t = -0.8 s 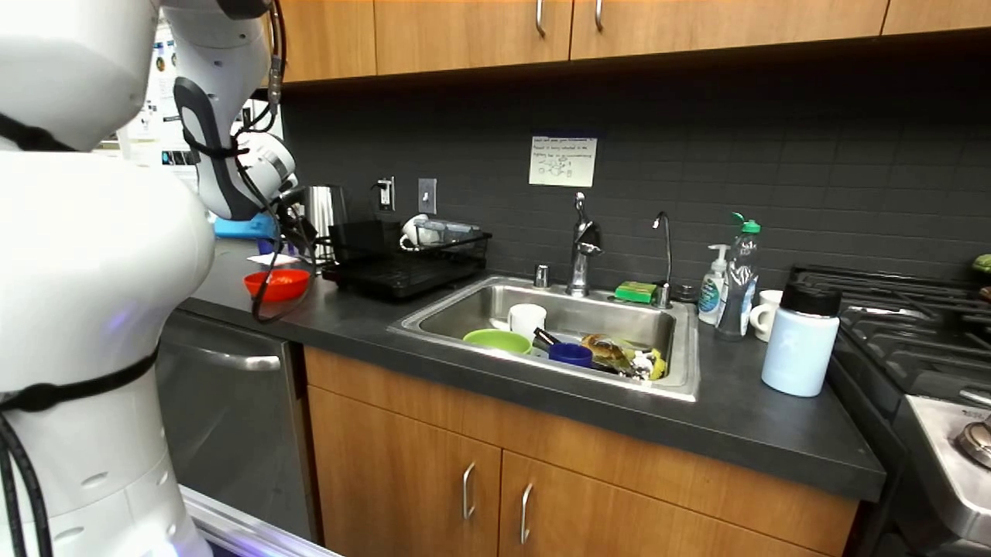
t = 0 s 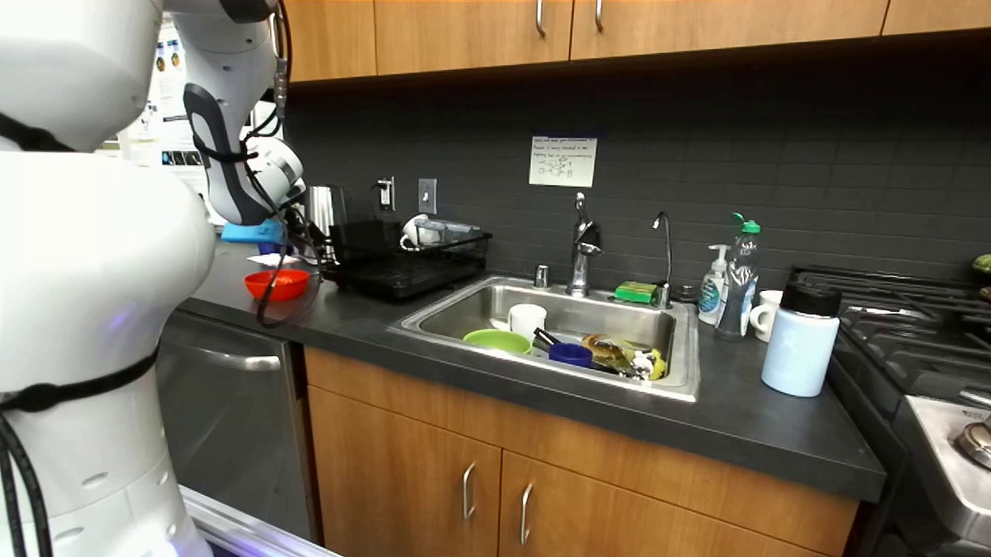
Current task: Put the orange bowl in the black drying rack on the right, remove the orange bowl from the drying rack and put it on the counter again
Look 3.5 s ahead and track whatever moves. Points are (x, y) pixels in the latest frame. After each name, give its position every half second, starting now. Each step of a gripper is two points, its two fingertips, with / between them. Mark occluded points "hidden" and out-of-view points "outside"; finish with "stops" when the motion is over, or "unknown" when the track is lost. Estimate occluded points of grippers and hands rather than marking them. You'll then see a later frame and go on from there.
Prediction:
gripper: (322, 254)/(293, 253) (329, 256)/(300, 255) (334, 256)/(306, 255) (336, 256)/(308, 256) (338, 256)/(310, 256) (338, 258)/(309, 258) (318, 252)/(288, 250) (280, 244)/(246, 240)

